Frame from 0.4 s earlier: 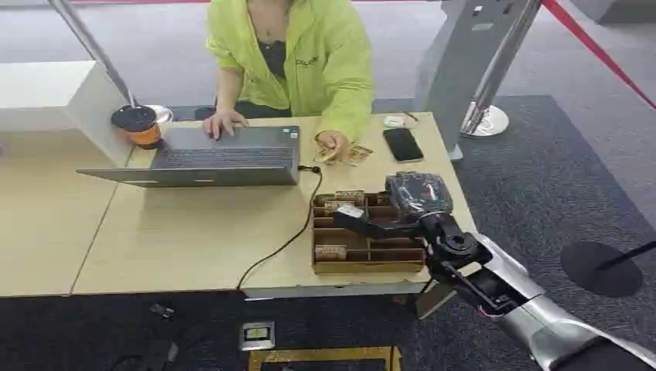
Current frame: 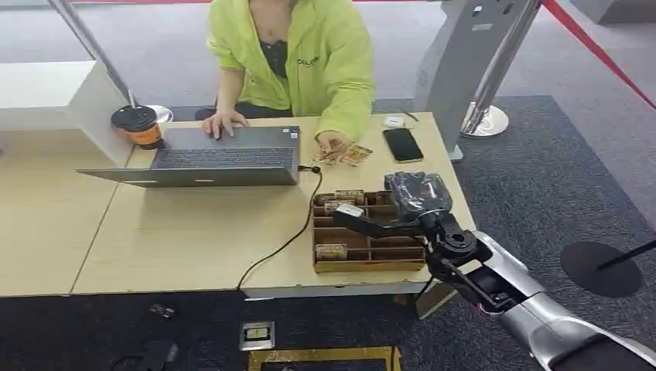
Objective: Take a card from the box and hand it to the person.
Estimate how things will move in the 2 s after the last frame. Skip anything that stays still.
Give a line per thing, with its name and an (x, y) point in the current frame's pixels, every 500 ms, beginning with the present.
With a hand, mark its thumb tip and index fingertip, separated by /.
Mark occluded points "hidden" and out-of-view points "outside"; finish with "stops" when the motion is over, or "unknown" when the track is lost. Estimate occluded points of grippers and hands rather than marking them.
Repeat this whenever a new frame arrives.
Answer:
yellow printed card: (329, 154) (326, 156) (317, 158) stops
robot hand: (397, 198)/(391, 187) (391, 195)/(383, 183) (388, 166)/(380, 156) (391, 147)/(385, 136) (398, 135)/(395, 122)
human hand on the right: (324, 151)/(323, 159) (323, 153)/(325, 161) (324, 151)/(337, 159) (345, 142)/(361, 146) (377, 130)/(395, 126)

